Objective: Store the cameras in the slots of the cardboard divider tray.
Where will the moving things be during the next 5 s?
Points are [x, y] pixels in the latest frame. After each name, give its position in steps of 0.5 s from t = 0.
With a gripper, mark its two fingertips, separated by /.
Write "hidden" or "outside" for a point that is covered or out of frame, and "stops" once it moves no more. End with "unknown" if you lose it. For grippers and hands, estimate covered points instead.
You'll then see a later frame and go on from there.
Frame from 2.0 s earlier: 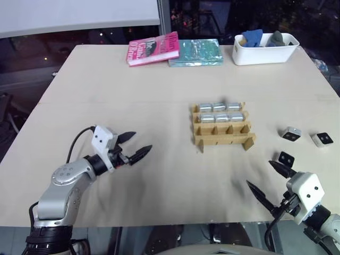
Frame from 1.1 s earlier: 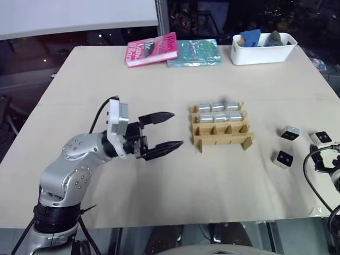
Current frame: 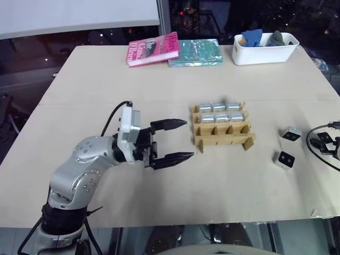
small silver and black camera: [322, 140] [322, 140] [320, 131] [317, 120] [242, 102] [225, 100] [223, 98] [216, 115] [209, 124] [208, 129] [207, 127]
left gripper: [188, 123]/[194, 154] [187, 121]/[194, 152] [187, 113]/[197, 140] [187, 103]/[201, 125] [206, 91]/[220, 94] [217, 96]/[229, 96] [213, 97]/[223, 99] [211, 109]/[216, 117] [207, 116]/[211, 126] [206, 122]/[209, 132] [203, 120]/[207, 131]
right gripper: [309, 139]/[329, 131] [308, 140]/[327, 131] [308, 132]/[326, 123] [308, 123]/[324, 114] [235, 110]/[249, 95] [218, 109]/[231, 91] [210, 115]/[231, 85] [252, 143]/[274, 118] [267, 161]/[288, 136] [271, 168]/[294, 142] [294, 142]/[308, 116]

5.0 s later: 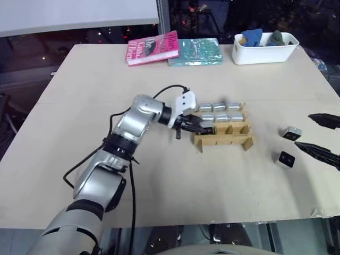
small silver and black camera: [284, 160] [284, 160] [284, 160] [284, 160] [284, 160] [284, 160] [285, 159] [286, 157] [285, 153] [285, 151] [283, 150]
left gripper: [203, 120]/[207, 131] [201, 120]/[204, 131] [202, 118]/[205, 134] [203, 90]/[211, 108] [192, 110]/[203, 133] [191, 120]/[200, 142] [196, 120]/[206, 145] [200, 117]/[209, 142] [199, 117]/[209, 144] [202, 117]/[212, 144] [202, 118]/[211, 146]
right gripper: [294, 142]/[308, 116] [295, 149]/[304, 119] [294, 154]/[304, 124] [283, 160]/[305, 139] [292, 138]/[320, 133] [274, 148]/[299, 149] [275, 156]/[299, 161] [269, 154]/[296, 158] [273, 155]/[298, 154] [269, 150]/[295, 150] [268, 148]/[292, 147]

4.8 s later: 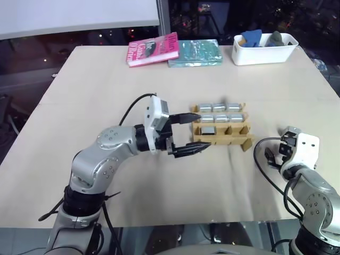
small silver and black camera: [284, 151] [282, 148] [250, 132] [224, 120] [217, 107] [220, 114] [225, 122] [227, 127] [225, 130] stops
left gripper: [202, 116]/[211, 143] [201, 122]/[209, 151] [210, 115]/[220, 130] [217, 110]/[227, 113] [212, 99]/[220, 102] [219, 105]/[224, 113] [226, 113]/[230, 123] [228, 117]/[231, 130] [229, 103]/[235, 124] [217, 107]/[222, 134] [203, 121]/[209, 150]
right gripper: [266, 148]/[293, 148] [271, 149]/[291, 146] [241, 138]/[257, 126] [217, 129]/[229, 110] [228, 133]/[247, 109] [268, 139]/[282, 112] [277, 150]/[289, 122] [276, 155]/[289, 127] [277, 146]/[298, 126] [281, 138]/[306, 121] [286, 138]/[305, 121]

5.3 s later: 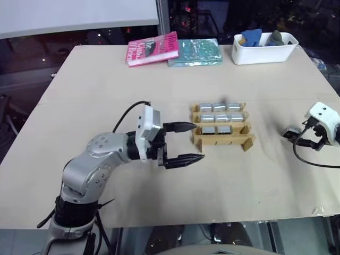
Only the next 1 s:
small silver and black camera: [291, 134] [271, 129] [244, 123]
left gripper: [198, 126]/[205, 156] [192, 128]/[199, 158] [186, 133]/[193, 163]
right gripper: [287, 139]/[302, 124] [265, 134]/[278, 122] [239, 127]/[250, 117]

